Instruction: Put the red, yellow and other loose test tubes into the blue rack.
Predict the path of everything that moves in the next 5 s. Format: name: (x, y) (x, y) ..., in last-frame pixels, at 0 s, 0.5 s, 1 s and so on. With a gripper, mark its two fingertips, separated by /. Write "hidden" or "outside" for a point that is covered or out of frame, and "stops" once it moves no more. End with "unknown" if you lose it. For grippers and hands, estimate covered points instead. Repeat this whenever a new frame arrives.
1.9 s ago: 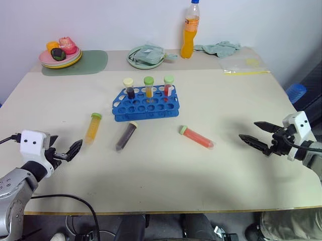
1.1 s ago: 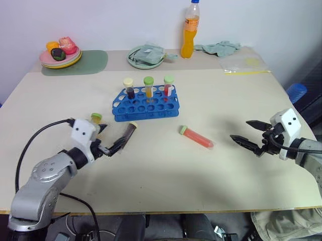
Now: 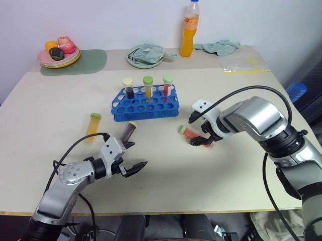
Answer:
red test tube with green cap: (197, 138) (198, 136) (174, 98) (166, 89) (165, 91) (164, 90) (165, 99) (166, 100) (166, 100) (167, 100) (170, 100)
yellow test tube with green cap: (93, 129) (93, 129) (93, 129) (89, 130) (88, 131) (88, 131) (88, 131) (88, 131) (88, 131) (96, 118) (110, 98)
left gripper: (135, 143)/(148, 162) (139, 141)/(152, 160) (133, 131)/(149, 145) (130, 125)/(147, 138) (128, 124)/(146, 136) (130, 121)/(148, 134) (132, 119)/(150, 131) (109, 109)/(129, 121) (82, 113)/(99, 123) (88, 106)/(102, 113) (103, 89)/(117, 93)
right gripper: (190, 143)/(201, 128) (189, 136)/(196, 128) (166, 92)/(177, 87) (159, 82)/(172, 80) (159, 85)/(170, 83) (158, 84)/(169, 83) (154, 87)/(172, 79) (171, 95)/(189, 83) (167, 123)/(180, 104) (164, 133)/(176, 113) (164, 138)/(175, 119)

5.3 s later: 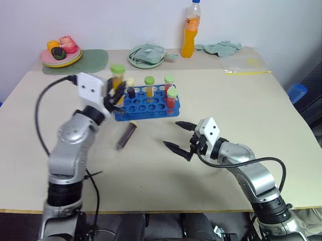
yellow test tube with green cap: (118, 85) (150, 94) (153, 93) (152, 97) (150, 102) stops
dark purple test tube with cream cap: (126, 136) hidden hidden hidden hidden (126, 136) (125, 137) (121, 128) (122, 111) (128, 93) (132, 94)
left gripper: (112, 78)/(125, 81) (145, 89)/(157, 91) (149, 88)/(161, 90) (145, 90)/(161, 92) (129, 81)/(154, 87) (109, 88)/(133, 98) (116, 125)/(133, 132) (120, 123)/(131, 128) (119, 105)/(129, 110) (123, 86)/(134, 89) (127, 88)/(139, 89)

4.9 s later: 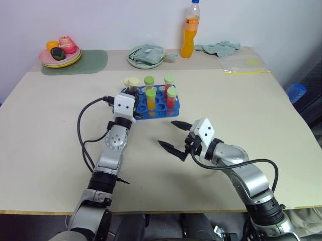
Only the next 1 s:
dark purple test tube with cream cap: (132, 94) (131, 95) (130, 103)
left gripper: (127, 88)/(139, 89) (126, 89)/(137, 90) (120, 90)/(142, 94)

